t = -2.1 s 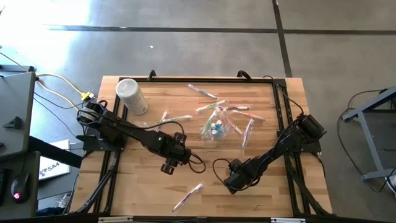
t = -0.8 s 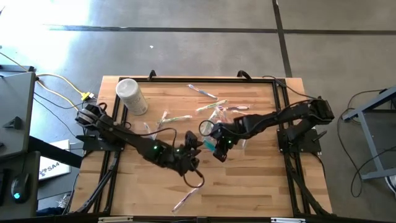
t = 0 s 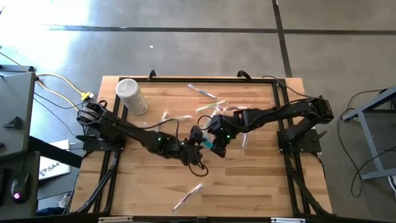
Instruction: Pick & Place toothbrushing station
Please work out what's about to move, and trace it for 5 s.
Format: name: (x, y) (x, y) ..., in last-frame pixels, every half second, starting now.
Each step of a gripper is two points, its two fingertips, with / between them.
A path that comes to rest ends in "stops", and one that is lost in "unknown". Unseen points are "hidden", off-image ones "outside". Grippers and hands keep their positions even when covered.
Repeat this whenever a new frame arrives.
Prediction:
teal tube with white cap: (209, 146) (209, 146) (209, 144) (208, 143) (207, 139) (205, 135) (206, 138) (206, 140) stops
robot's left gripper: (207, 139)/(204, 146) (207, 134)/(204, 139) (206, 135)/(205, 137) (206, 134)/(205, 136) (203, 135)/(202, 137) (209, 135)/(209, 138) (211, 134)/(210, 136) (209, 139)/(209, 142) stops
robot's right gripper: (211, 149)/(212, 147) (211, 150)/(212, 148) (211, 148)/(212, 145) (210, 147)/(211, 141) (222, 140)/(224, 134) (230, 134)/(232, 128) (222, 139)/(223, 132) (218, 142)/(219, 135) (216, 152)/(217, 138) (210, 151)/(211, 138) (207, 150)/(207, 140)

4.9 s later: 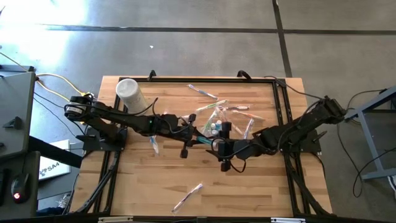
teal tube with white cap: (207, 141) (207, 141) (210, 142) (216, 134) (220, 128) (218, 129) (216, 130) (215, 130) stops
robot's left gripper: (209, 139)/(208, 142) (208, 139)/(208, 142) (208, 135)/(207, 146) (199, 132)/(197, 146) (188, 133)/(187, 146) (187, 133)/(186, 147) (187, 133)/(186, 147) (187, 133)/(186, 147) (187, 133)/(186, 147) (187, 133)/(186, 147) (186, 137)/(184, 151)
robot's right gripper: (206, 150)/(207, 139) (208, 146)/(208, 141) (212, 146)/(212, 142) (224, 134)/(225, 131) (224, 128)/(225, 125) (223, 133)/(224, 130) (222, 133)/(223, 130) (220, 133)/(222, 129) (218, 133)/(222, 128) (218, 132)/(221, 127) (239, 128)/(242, 125)

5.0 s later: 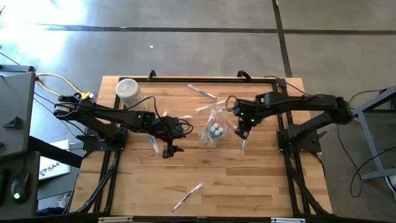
wrapped orange toothbrush: (249, 115) (249, 115) (249, 115) (249, 115) (249, 115) (249, 115) (250, 116) (251, 116) (249, 116) (238, 129) (227, 136)
robot's left gripper: (186, 137)/(184, 151) (186, 137)/(184, 150) (186, 137)/(184, 150) (186, 135)/(185, 148) (189, 137)/(188, 150) (190, 137)/(189, 150) (193, 141)/(192, 153) (195, 140)/(194, 153) (199, 129)/(199, 143) (196, 124)/(197, 139) (190, 123)/(193, 139)
robot's right gripper: (239, 128)/(242, 125) (251, 115)/(253, 112) (247, 116)/(248, 114) (248, 115)/(253, 109) (249, 115)/(253, 109) (248, 119)/(251, 114) (253, 117)/(253, 117) (254, 111)/(254, 111) (250, 116)/(250, 115) (238, 126)/(239, 125) (225, 139)/(225, 139)

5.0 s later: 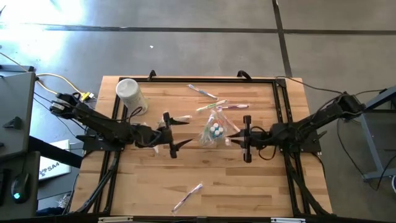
wrapped orange toothbrush: (227, 136) (223, 136) (222, 136) (220, 135) (219, 135) (218, 134) (217, 135) (214, 135) (208, 129) (205, 122) (205, 126)
robot's left gripper: (190, 123)/(193, 139) (193, 133)/(192, 149) (198, 125)/(199, 140) (213, 126)/(213, 142) (222, 133)/(221, 149) (223, 133)/(222, 148) (222, 139)/(222, 142) (221, 140)/(221, 140) (212, 129)/(212, 129) (208, 120)/(208, 121) (210, 126)/(210, 126)
robot's right gripper: (225, 139)/(225, 139) (219, 141)/(219, 140) (218, 140)/(218, 140) (217, 138)/(217, 138) (216, 137)/(216, 137) (216, 137)/(216, 137) (216, 138)/(216, 138) (216, 140)/(215, 134) (215, 139)/(216, 127) stops

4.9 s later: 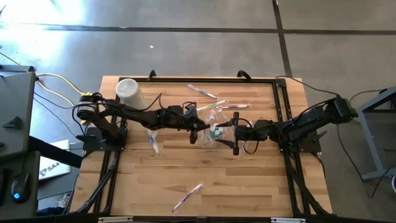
wrapped orange toothbrush: (205, 126) (205, 126) (206, 130) (205, 130) (204, 129) (205, 129) hidden (187, 121) (193, 126) stops
robot's left gripper: (210, 125)/(210, 126) (209, 125)/(209, 126) (211, 128)/(211, 131) (208, 129)/(209, 136) (201, 131)/(202, 139) (200, 129)/(201, 139) (185, 120)/(187, 129) (161, 123)/(165, 131) (156, 121)/(161, 127) (160, 123)/(166, 129) (161, 124)/(166, 130)

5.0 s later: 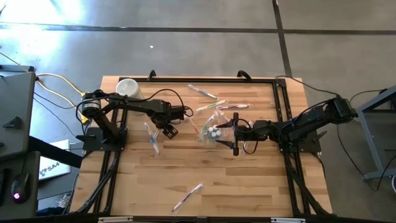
wrapped purple toothbrush: (160, 126) (160, 127) (161, 127) (161, 127) (163, 129) (163, 129) (167, 129) (182, 136) (198, 145) (212, 147) (222, 148)
wrapped blue toothbrush: (152, 138) (152, 138) (152, 138) (153, 138) (153, 139) (152, 138) (153, 129) (154, 128) (155, 131) stops
robot's left gripper: (161, 124)/(166, 130) (159, 123)/(165, 128) (158, 123)/(164, 128) (158, 126)/(164, 130) (160, 127)/(163, 129) (163, 129)/(163, 129) (167, 123)/(168, 123) (170, 109)/(170, 109) (194, 142)/(194, 142) (215, 151)/(215, 151) (217, 147)/(217, 147)
robot's right gripper: (215, 140)/(216, 128) (215, 140)/(216, 128) (215, 140)/(216, 128) (215, 140)/(216, 128) (215, 140)/(216, 128) (215, 140)/(216, 128) (215, 140)/(216, 128) (215, 140)/(216, 128) (216, 143)/(216, 130) (222, 155)/(220, 141) (220, 151)/(219, 140)

